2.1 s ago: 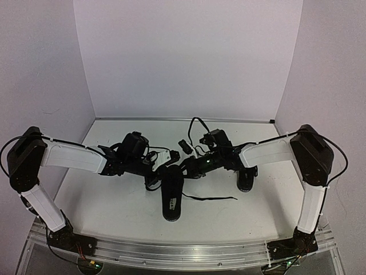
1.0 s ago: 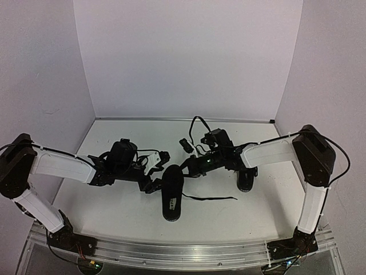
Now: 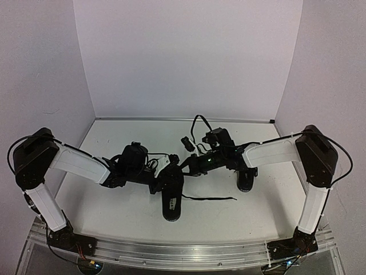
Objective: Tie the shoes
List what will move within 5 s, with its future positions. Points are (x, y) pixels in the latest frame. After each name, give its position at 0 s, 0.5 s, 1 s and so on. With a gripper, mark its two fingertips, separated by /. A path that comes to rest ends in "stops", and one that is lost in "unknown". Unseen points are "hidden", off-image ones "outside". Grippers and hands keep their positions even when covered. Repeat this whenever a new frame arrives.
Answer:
black shoelace: (184, 191) (184, 192) (185, 192) (185, 192) (184, 190) (180, 182) (169, 175) (167, 183) stops
right gripper: (176, 171)/(177, 173) (188, 177)/(189, 179) (215, 189)/(219, 191) (224, 197)/(228, 199) (222, 188)/(225, 190) (202, 158)/(204, 161) (166, 137)/(167, 139) (181, 154)/(182, 157) (180, 176)/(181, 179) (178, 180)/(178, 183) (177, 181)/(178, 183)

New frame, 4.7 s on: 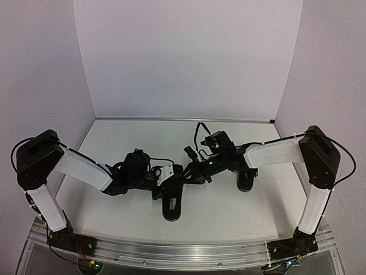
black shoelace: (167, 183) (166, 184) (165, 184) (165, 184) (165, 184) (165, 184) (164, 177) (165, 182) (164, 187) (165, 191) (172, 191)
left gripper: (176, 188)/(176, 190) (165, 182)/(163, 185) (153, 176)/(149, 180) (149, 177)/(145, 182) (148, 180)/(144, 184) (147, 184)/(146, 185) (146, 167)/(145, 168) (142, 180)/(141, 181) (143, 193)/(142, 194) (158, 206)/(157, 207) (191, 205)/(190, 206)

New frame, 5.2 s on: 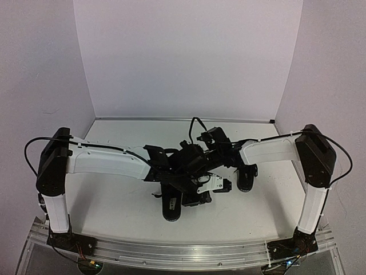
left gripper: (211, 200)/(210, 201) (208, 202)/(207, 207) (182, 179)/(179, 183) (161, 160)/(157, 163) (156, 158)/(152, 160) (160, 171)/(157, 174) (163, 181)/(162, 187) (163, 184)/(162, 188) stops
right gripper: (176, 175)/(176, 176) (176, 175)/(176, 176) (169, 176)/(170, 178) (162, 179)/(163, 180) (157, 182)/(158, 184) (164, 175)/(167, 179) (173, 175)/(176, 180) (174, 177)/(177, 182) (173, 180)/(176, 185) (178, 183)/(179, 185) (181, 181)/(182, 183)

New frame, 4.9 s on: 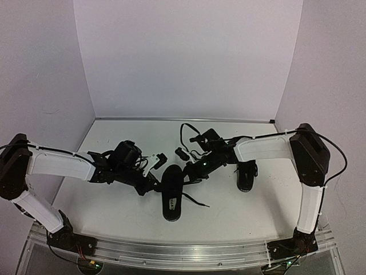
left gripper: (161, 186)/(160, 187) (160, 181)/(161, 186) (163, 184)/(163, 190) (168, 190)/(168, 196) (171, 191)/(170, 195) (170, 190)/(170, 193) (169, 187)/(169, 189) (171, 188)/(171, 191) (173, 188)/(173, 190) stops

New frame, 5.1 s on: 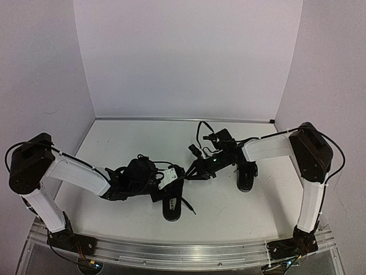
left gripper: (174, 188)/(174, 191) (174, 189)/(174, 191) (173, 189)/(173, 191) (173, 189)/(173, 191) (174, 189)/(174, 191) (173, 188)/(173, 191) (172, 187)/(172, 191) (167, 184)/(168, 190) (163, 178)/(163, 185) (166, 173)/(166, 181) (169, 173)/(169, 177)
right gripper: (185, 176)/(186, 179) (180, 179)/(182, 182) (177, 181)/(178, 185) (176, 180)/(177, 185) (176, 181)/(176, 185) (176, 183)/(176, 186) (176, 185)/(177, 187) (177, 185)/(178, 187) (178, 184)/(179, 186) (178, 183)/(179, 184) (179, 181)/(180, 183)

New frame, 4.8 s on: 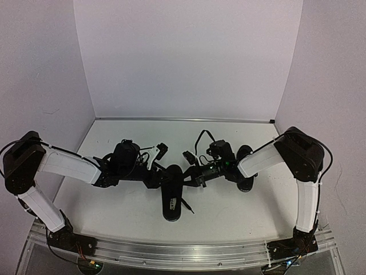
left gripper: (170, 173)/(170, 179) (167, 173)/(167, 175) (165, 175)/(165, 177) (164, 177)/(164, 179) (163, 179)/(163, 181) (164, 177)/(164, 179) (166, 173)/(165, 176) (155, 169)/(155, 173) (147, 174)/(151, 183) (151, 180)/(154, 190) (154, 186)/(155, 194)
right gripper: (178, 181)/(179, 183) (180, 182)/(181, 184) (183, 185)/(184, 187) (187, 187)/(188, 188) (191, 190)/(192, 192) (193, 192)/(193, 194) (192, 193)/(192, 195) (191, 194)/(191, 195) (190, 193)/(191, 195) stops

